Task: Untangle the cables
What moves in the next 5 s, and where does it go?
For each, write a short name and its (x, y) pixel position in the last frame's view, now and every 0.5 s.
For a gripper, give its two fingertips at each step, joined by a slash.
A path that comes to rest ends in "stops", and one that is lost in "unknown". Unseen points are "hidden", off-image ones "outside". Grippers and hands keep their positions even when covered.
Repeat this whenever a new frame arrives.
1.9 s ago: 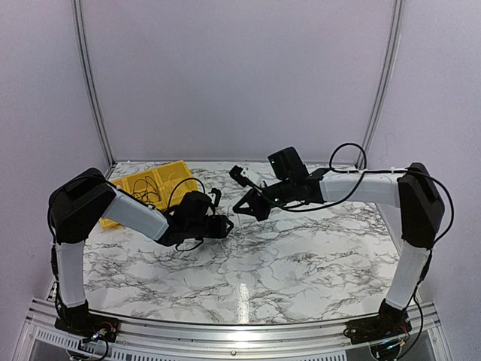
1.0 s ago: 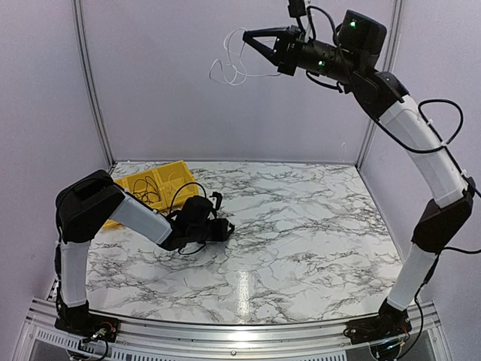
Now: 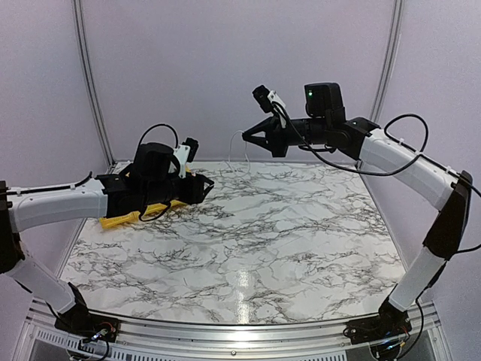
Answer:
thin white cable: (238, 158) (244, 165) (248, 193) (263, 222) (264, 245) (262, 250) stops
thin white cable: (223, 236) (223, 236) (223, 236) (223, 236) (223, 236) (223, 236) (223, 236) (225, 235) (227, 196) (213, 180) (186, 170)
robot's left gripper: (197, 181)/(212, 184) (183, 230)/(202, 235) (169, 226)/(189, 232) (195, 218)/(209, 222) (207, 223)/(209, 224) (205, 168)/(209, 169) (205, 214)/(213, 218) (210, 225)/(210, 225) (213, 178)/(213, 178) (212, 174)/(212, 174) (176, 153)/(176, 153)
robot's right gripper: (244, 137)/(244, 137) (247, 142)/(247, 141) (251, 166)/(251, 166) (267, 199)/(268, 199) (270, 212)/(274, 201) (249, 200)/(254, 188) (245, 203)/(251, 193) (249, 207)/(254, 197) (240, 199)/(246, 188) (237, 196)/(243, 185) (253, 198)/(260, 185)

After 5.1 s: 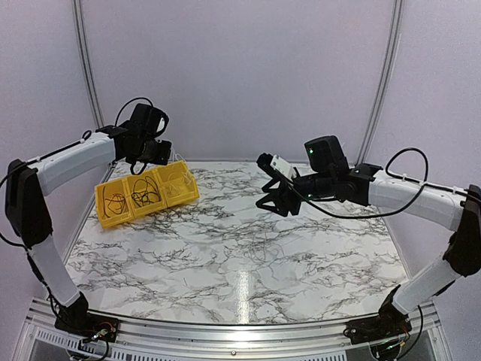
thin white cable: (262, 250) (262, 250) (262, 250) (262, 250) (262, 250) (262, 250) (262, 250) (262, 250) (257, 240) (250, 225) (249, 216)
thin white cable: (179, 168) (176, 180) (173, 182) (172, 182) (171, 182) (171, 182) (175, 186) (174, 183) hidden hidden hidden
robot's left gripper: (162, 154)/(162, 154) (155, 164)/(162, 164) (146, 169)/(156, 168) (147, 172)/(156, 168) (153, 174)/(159, 170) (159, 168)/(159, 168) (168, 174)/(173, 171) (153, 154)/(165, 148) (177, 172)/(192, 171) (235, 191)/(247, 193) (244, 200)/(253, 202)
robot's right gripper: (258, 204)/(264, 190) (263, 203)/(270, 189) (271, 213)/(277, 199) (272, 216)/(278, 202) (273, 216)/(280, 202) (273, 216)/(279, 203) (276, 218)/(283, 204) (270, 235)/(277, 221) (261, 225)/(261, 225) (255, 202)/(255, 202) (255, 197)/(255, 197)

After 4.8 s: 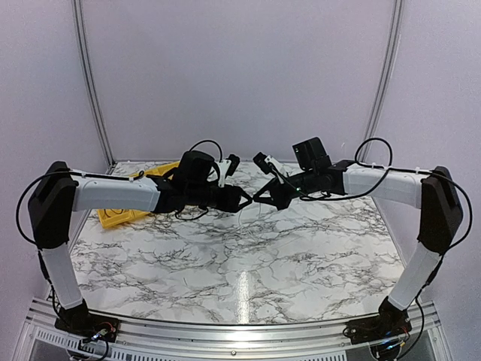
thin white cable: (250, 223) (247, 205) (243, 184) (241, 170) (231, 163) (236, 180) (235, 191) (235, 197) (229, 191) (203, 168) (185, 159)
robot's left gripper: (241, 199)/(251, 201) (247, 211)/(255, 212) (248, 213)/(252, 213) (240, 222)/(240, 222) (220, 188)/(221, 188) (191, 170)/(206, 173) (217, 173)/(226, 178) (233, 173)/(236, 175) (233, 171)/(233, 171) (200, 151)/(200, 151) (176, 131)/(176, 131)
robot's right gripper: (254, 199)/(254, 199) (252, 181)/(253, 181) (251, 148)/(251, 148) (253, 125)/(253, 125) (254, 136)/(254, 136) (259, 152)/(259, 152) (249, 158)/(249, 158) (240, 164)/(240, 164) (240, 165)/(244, 160) (260, 168)/(268, 161) (268, 174)/(275, 165)

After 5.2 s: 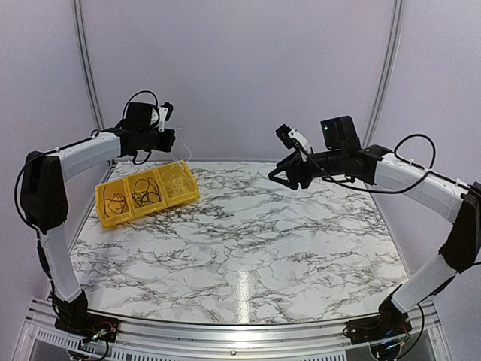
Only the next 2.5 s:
thin white cable: (179, 159) (175, 173) (175, 181) stops
robot's left gripper: (174, 139)/(174, 139) (163, 154)/(163, 154) (162, 158)/(162, 158) (167, 167)/(168, 167) (159, 164)/(171, 165) (150, 146)/(168, 147)
robot's right gripper: (270, 177)/(278, 167) (276, 185)/(284, 175) (276, 190)/(285, 179) (277, 191)/(285, 181) (277, 191)/(285, 180) (283, 182)/(292, 169)

